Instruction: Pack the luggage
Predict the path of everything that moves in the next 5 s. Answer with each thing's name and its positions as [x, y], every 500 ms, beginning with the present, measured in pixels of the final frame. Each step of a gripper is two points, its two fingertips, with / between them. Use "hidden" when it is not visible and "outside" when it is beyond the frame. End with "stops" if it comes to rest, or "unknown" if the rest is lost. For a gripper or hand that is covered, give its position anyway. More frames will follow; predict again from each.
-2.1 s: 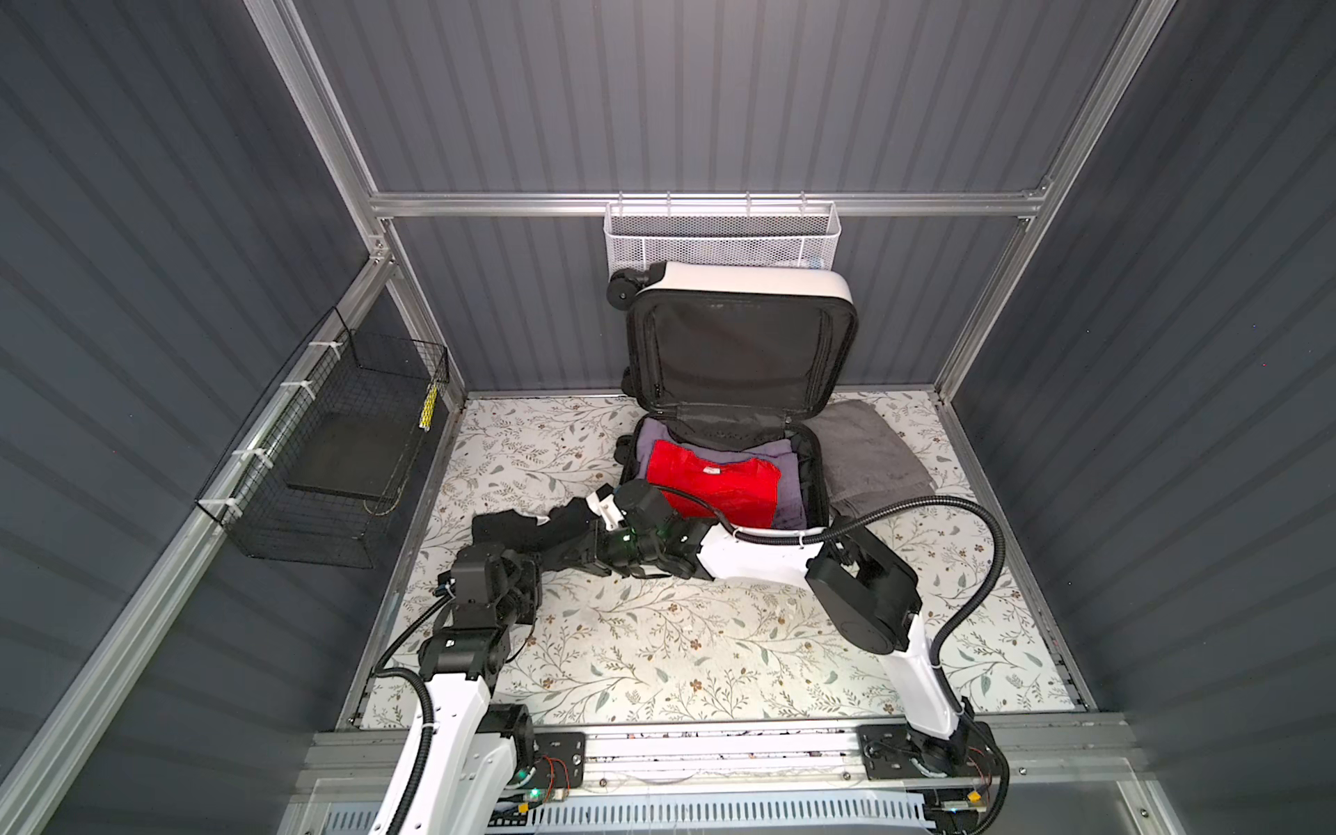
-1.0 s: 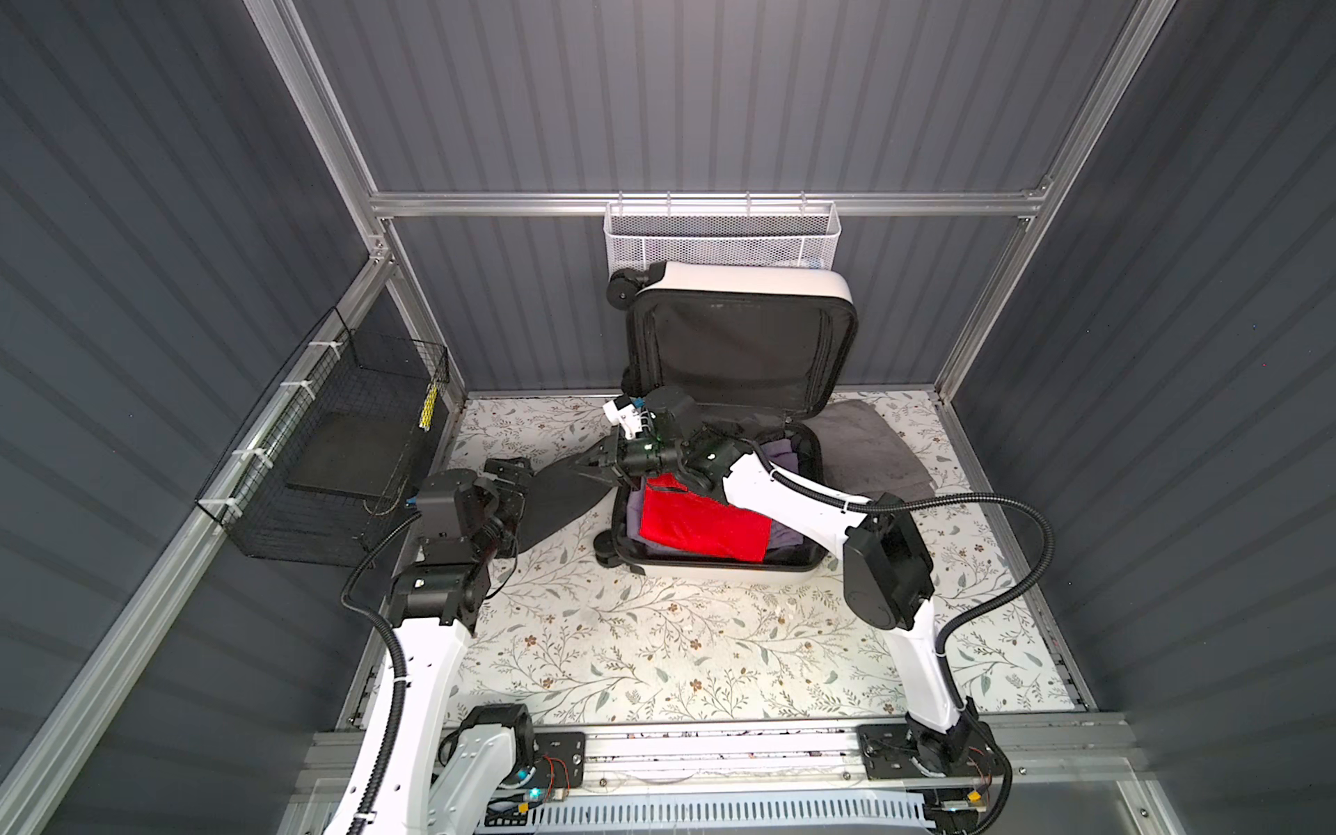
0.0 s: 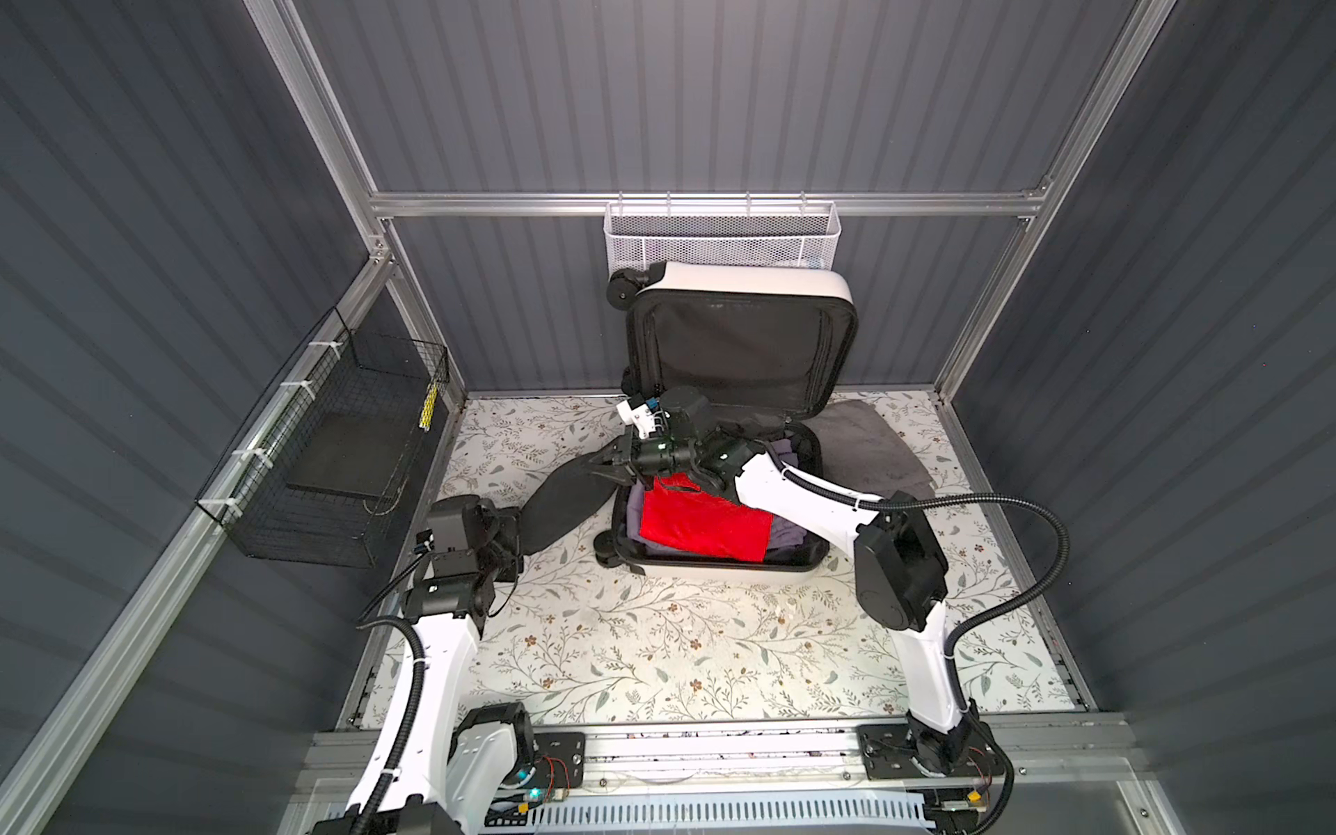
black shirt: [564, 499] [599, 473] [635, 447] [670, 425] [703, 420] [722, 455] [722, 473] [718, 493] stops
robot's left gripper: [516, 541]/[515, 510] [510, 470]/[510, 468] [531, 405]/[531, 403] [599, 400]/[599, 398] [647, 371]/[648, 369] [675, 437]/[676, 436] [676, 488]/[687, 470] [651, 506]/[677, 465] [692, 449]/[726, 420] [685, 511]/[720, 487] [699, 465]/[735, 445]
robot's right gripper: [588, 465]/[588, 465] [593, 442]/[593, 442] [634, 405]/[635, 405] [698, 401]/[698, 401] [744, 384]/[744, 385] [759, 451]/[759, 452] [768, 494]/[768, 495] [775, 503]/[787, 523] [773, 481]/[781, 489] [757, 518]/[762, 524] [765, 465]/[772, 474]

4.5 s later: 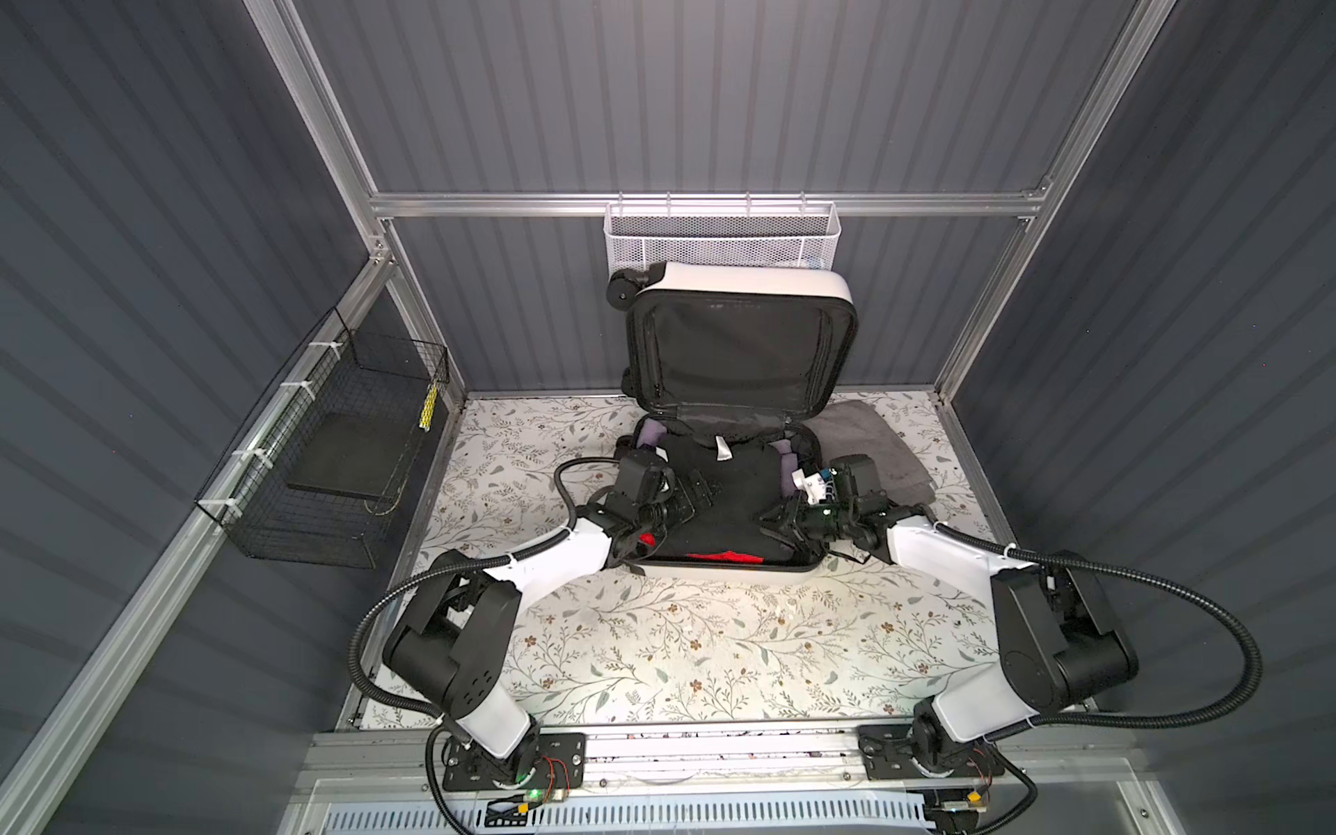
gray towel: [868, 461] [868, 461] [868, 461] [868, 461] [868, 461] [868, 461] [868, 461] [870, 456] [886, 453] [906, 432] [871, 392]
robot's left gripper: [685, 511]/[720, 487] [699, 465]/[735, 445] [682, 467]/[715, 446] [687, 452]/[719, 432] [714, 424]/[745, 407] [716, 425]/[747, 408] [724, 423]/[756, 406] [723, 425]/[755, 408] [717, 420]/[749, 401] [703, 419]/[733, 398] [720, 409]/[742, 384]
robot's right gripper: [757, 518]/[762, 524] [765, 465]/[772, 474] [756, 468]/[765, 479] [782, 446]/[796, 461] [886, 484]/[903, 524] [887, 489]/[898, 530] [889, 473]/[893, 509] [887, 485]/[887, 486] [922, 441]/[922, 443] [934, 404]/[935, 406] [903, 363]/[903, 364]

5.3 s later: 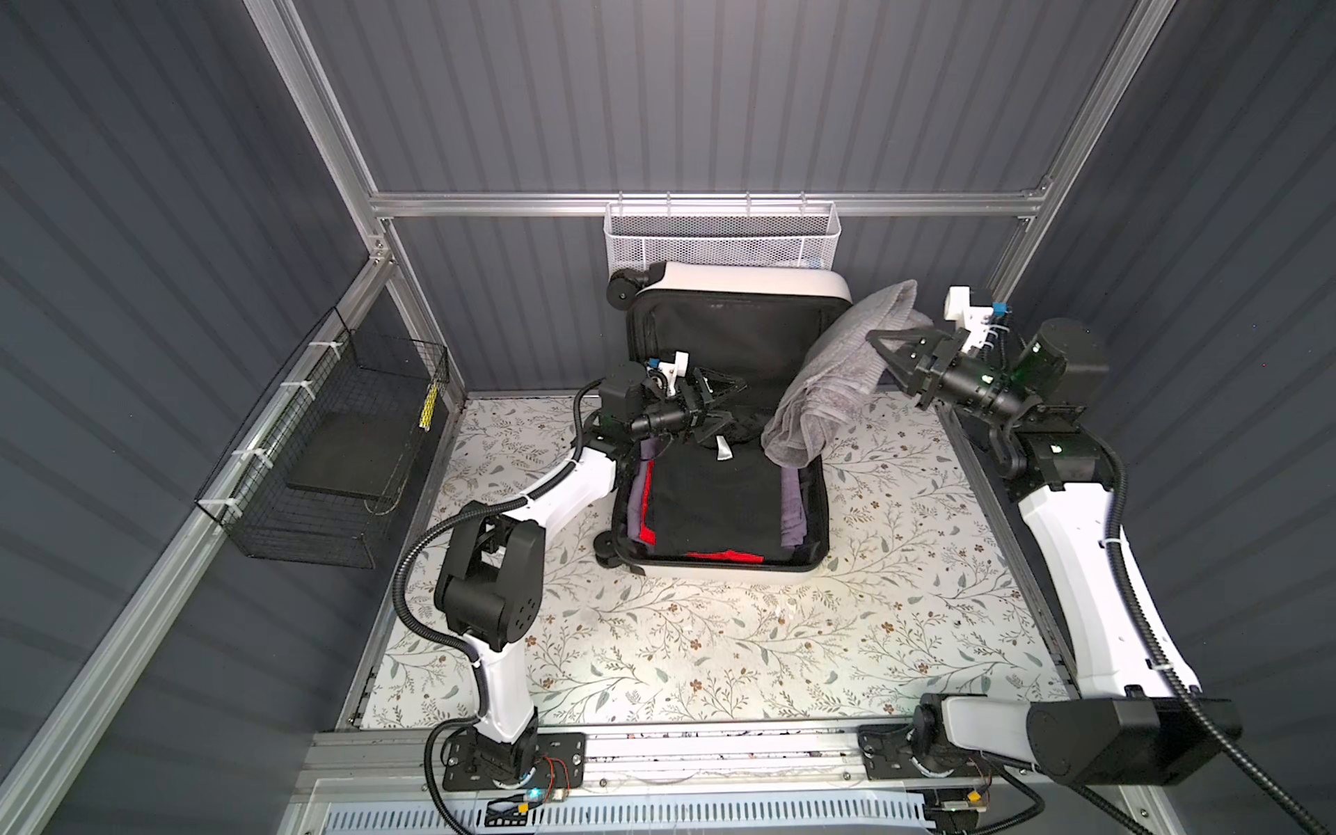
gray towel: [837, 374] [812, 355] [808, 355] [793, 386] [751, 445] [742, 459] [732, 474] [728, 481] stops
robot's left gripper: [730, 414]/[743, 382] [754, 411]/[748, 372] [764, 400]/[755, 377] [724, 396]/[723, 394] [689, 424]/[689, 423] [673, 458]/[674, 457] [655, 484]/[673, 470] [626, 457]/[664, 439] [686, 450]/[723, 440] [669, 489]/[707, 479] [644, 365]/[689, 360]
robot's right gripper: [859, 346]/[859, 347] [833, 324]/[833, 325] [829, 322]/[829, 323] [839, 372]/[839, 373] [809, 438]/[809, 439] [785, 463]/[785, 464] [787, 468]/[798, 484] [819, 447]/[834, 459] [767, 437]/[778, 448] [771, 449]/[782, 463] [813, 391]/[834, 409]

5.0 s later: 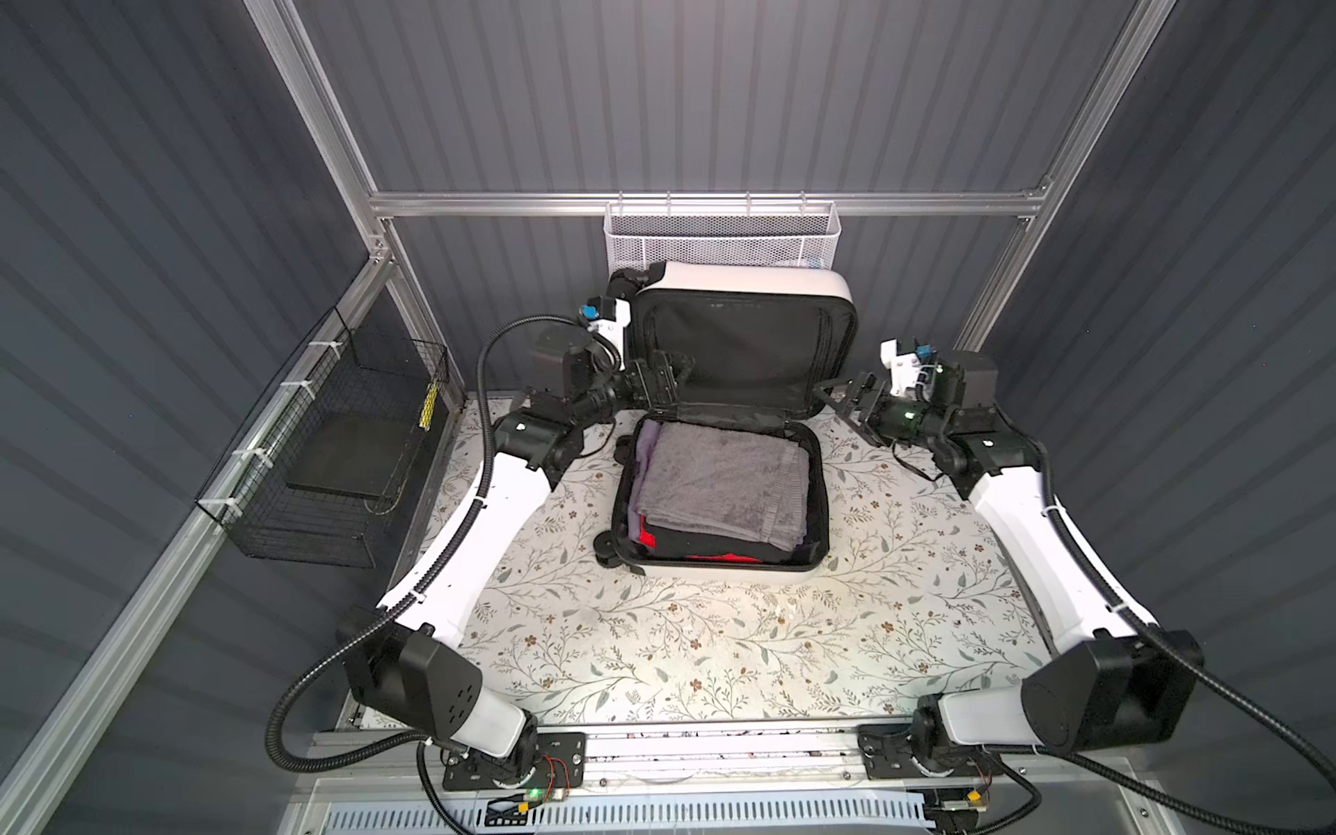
white hard-shell suitcase: [729, 417] [729, 417] [729, 418] [728, 430] [725, 457] [722, 478] [722, 478] [714, 478] [703, 478] [697, 478] [721, 477]
robot's left gripper: [644, 365]/[689, 360] [626, 251]/[677, 248] [644, 281]/[686, 277] [645, 303]/[684, 299] [615, 431]/[656, 431] [586, 446]/[634, 437] [534, 439]/[579, 417] [508, 499]/[551, 469] [524, 517]/[565, 488] [529, 532]/[569, 502] [552, 570]/[590, 540]
robot's right gripper: [813, 391]/[834, 409] [892, 294]/[917, 317] [865, 280]/[882, 302] [834, 320]/[850, 337] [833, 440]/[848, 457] [830, 508]/[848, 524] [856, 527]/[868, 538] [829, 509]/[836, 514] [814, 509]/[822, 513] [821, 547]/[832, 552] [801, 568]/[811, 574]

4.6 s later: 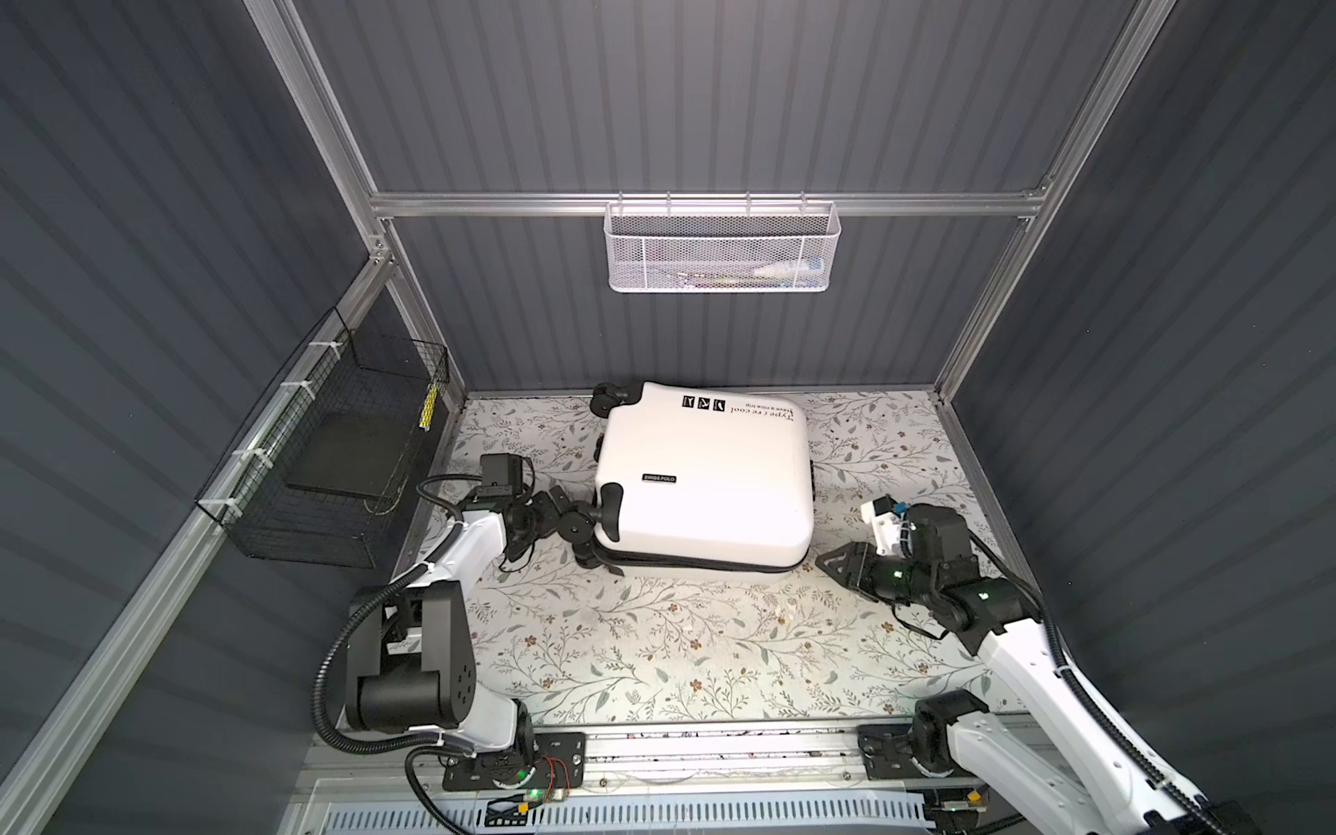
white hard-shell suitcase: [697, 478] [727, 476] [756, 474] [762, 474] [762, 474] [762, 474] [761, 473] [759, 471] [754, 471] stops
robot's left gripper: [531, 540]/[571, 510] [558, 571]/[595, 540] [646, 597]/[690, 581] [618, 560]/[669, 552] [601, 414]/[649, 409] [641, 357]/[674, 362] [648, 374]/[678, 379] [649, 408]/[677, 410] [667, 485]/[702, 492] [624, 495]/[670, 497] [606, 448]/[656, 443]
robot's right gripper: [815, 558]/[826, 564] [801, 564]/[812, 570] [871, 541]/[880, 552] [885, 537]/[899, 559] [870, 536]/[887, 564] [862, 566]/[872, 586] [861, 555]/[869, 573] [863, 518]/[871, 536] [869, 467]/[880, 484] [839, 433]/[854, 451] [854, 473]/[880, 492]

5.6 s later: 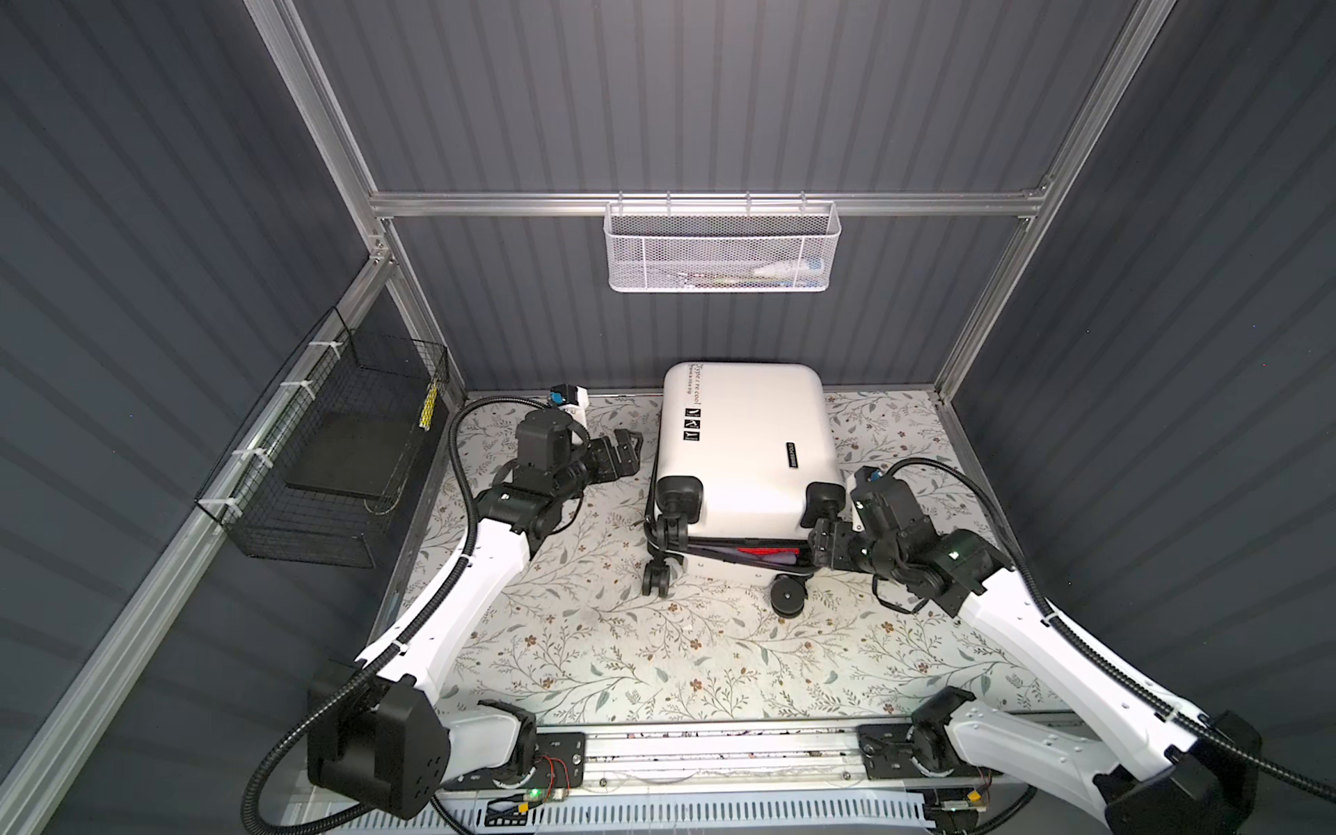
robot's left gripper: [591, 446]/[639, 437] [595, 456]/[641, 446] [596, 454]/[642, 444] [601, 459]/[645, 448] [606, 471]/[648, 458] [610, 479]/[649, 462] [617, 483]/[655, 466] [620, 478]/[658, 462] [595, 484]/[640, 475] [587, 531]/[633, 531] [614, 541]/[656, 558]
robot's right gripper: [808, 535]/[850, 540] [815, 538]/[834, 539] [808, 534]/[828, 535] [803, 567]/[822, 569] [798, 565]/[815, 569] [812, 527]/[828, 532] [821, 525]/[837, 529] [824, 553]/[841, 558] [824, 552]/[840, 557] [834, 545]/[851, 550] [835, 546]/[851, 552]

